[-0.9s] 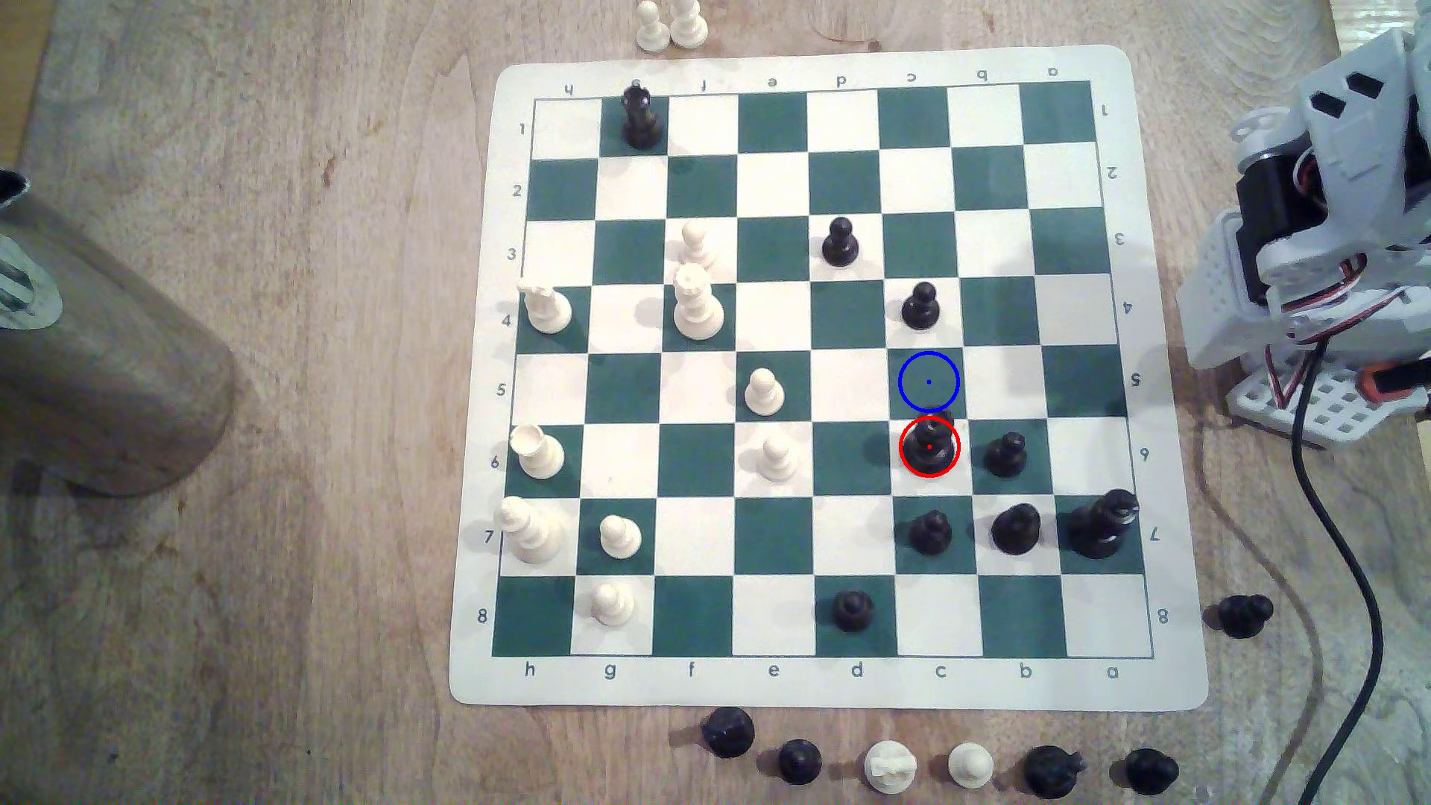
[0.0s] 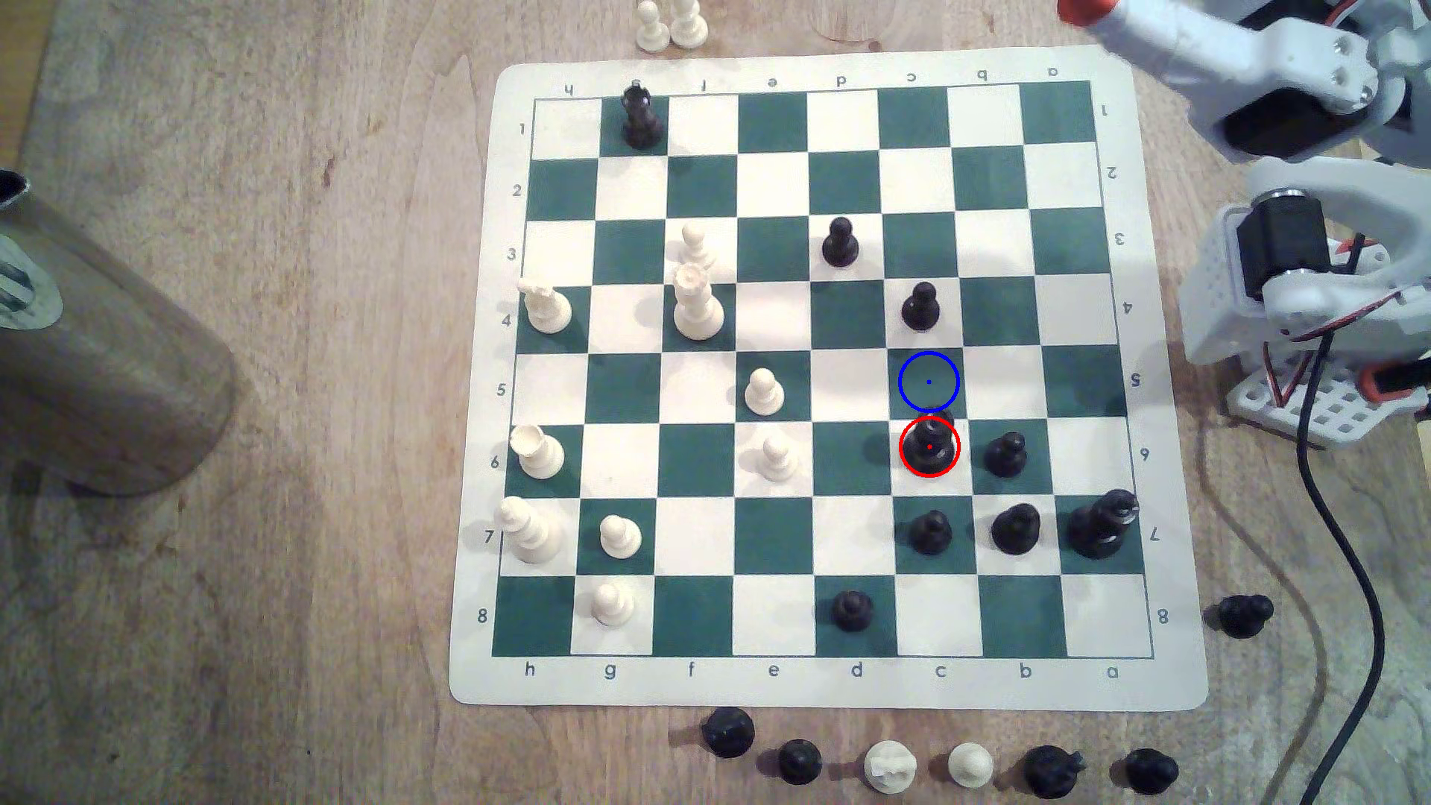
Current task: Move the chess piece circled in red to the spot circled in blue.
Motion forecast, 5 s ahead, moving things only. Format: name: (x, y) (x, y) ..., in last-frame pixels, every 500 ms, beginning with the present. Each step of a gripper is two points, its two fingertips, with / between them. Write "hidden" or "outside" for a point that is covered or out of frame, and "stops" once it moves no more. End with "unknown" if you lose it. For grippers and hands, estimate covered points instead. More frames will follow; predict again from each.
black chess piece: (930, 443) (930, 443) (930, 443) (930, 443) (930, 443) (929, 443) (927, 424) (926, 394) (926, 372) stops
gripper: (1013, 29)/(1013, 28) (962, 361)/(961, 356) (955, 419)/(954, 380) (952, 439)/(951, 392) (935, 435)/(935, 398) (930, 445)/(930, 417) (920, 444)/(920, 423) (949, 372)/(949, 350) (929, 359)/(931, 339) (921, 363)/(923, 343) (930, 368)/(934, 331)

